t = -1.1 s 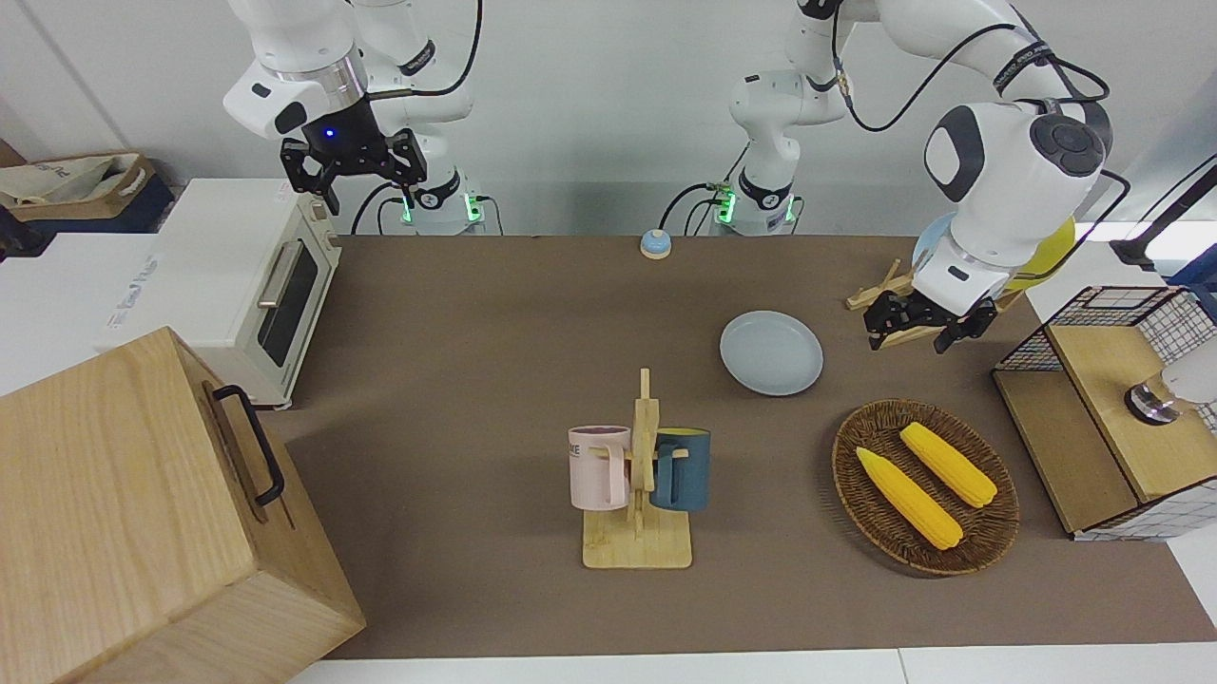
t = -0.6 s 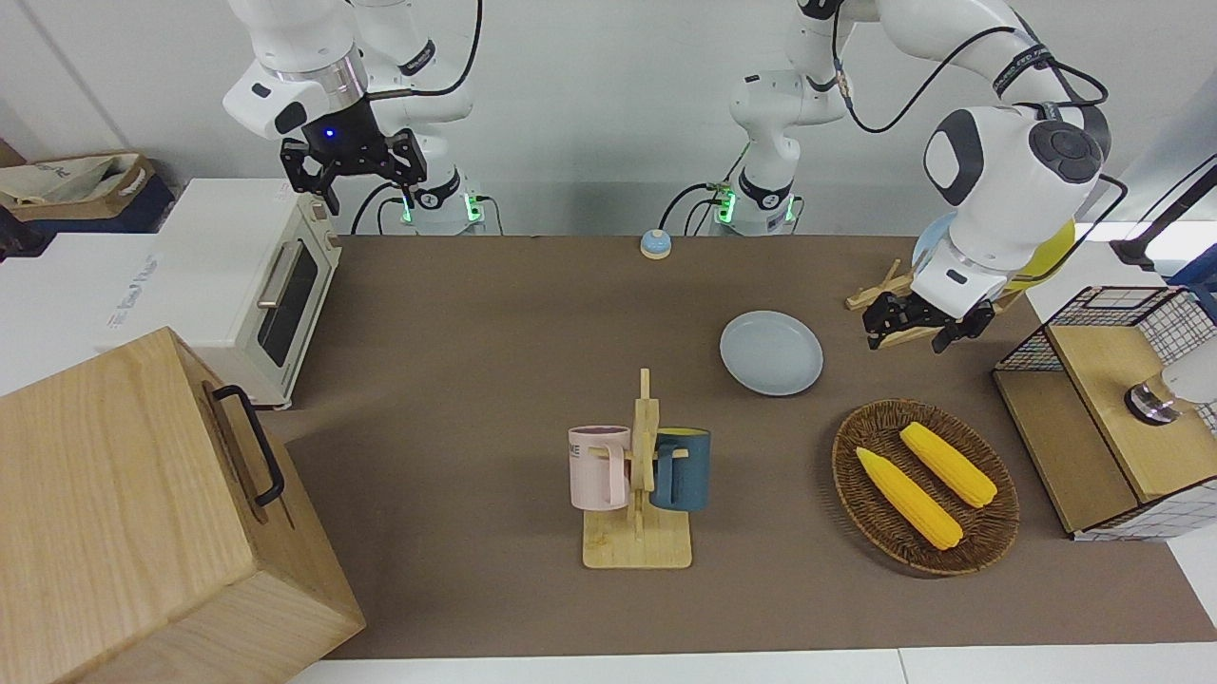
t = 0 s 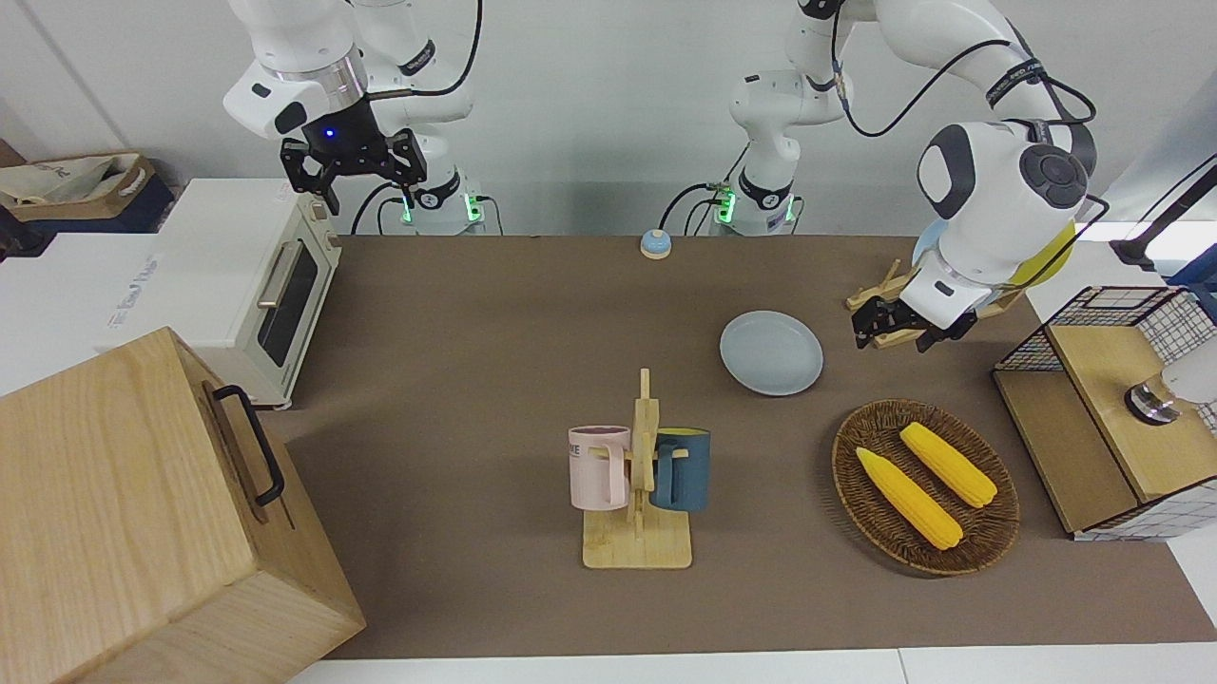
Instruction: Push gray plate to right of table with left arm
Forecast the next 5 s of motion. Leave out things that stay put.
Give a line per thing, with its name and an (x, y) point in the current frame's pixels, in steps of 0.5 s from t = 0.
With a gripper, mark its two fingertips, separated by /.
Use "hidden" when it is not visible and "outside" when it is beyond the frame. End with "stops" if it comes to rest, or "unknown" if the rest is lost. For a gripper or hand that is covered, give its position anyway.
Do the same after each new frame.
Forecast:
gray plate: (770, 353) (770, 353) (770, 353) (770, 353) (770, 353) (770, 353) (769, 354) (752, 355) (696, 350) (635, 338) (578, 326)
robot's left gripper: (862, 344)/(918, 346) (846, 352)/(899, 355) (821, 358)/(871, 360) (809, 353)/(858, 355) (795, 355)/(840, 356) (805, 358)/(826, 359) (815, 358)/(817, 358) (795, 357)/(796, 357) (746, 351)/(748, 351) (676, 329)/(677, 328) (616, 304)/(617, 303)

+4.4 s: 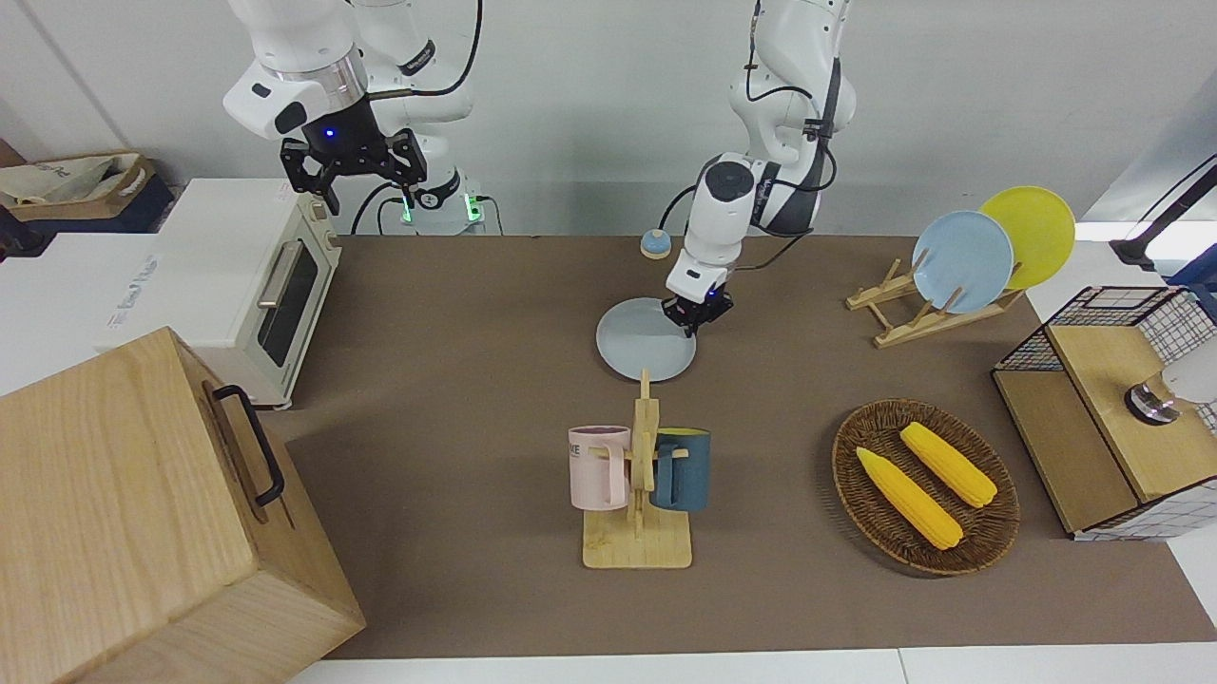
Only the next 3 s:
gray plate: (646, 340) (590, 329) (533, 317) (522, 316) stops
robot's left gripper: (692, 335)/(694, 335) (627, 307)/(629, 307) (571, 304)/(573, 303) (558, 307)/(564, 305) (549, 311)/(591, 295) (620, 319)/(671, 302) (785, 297)/(844, 289)

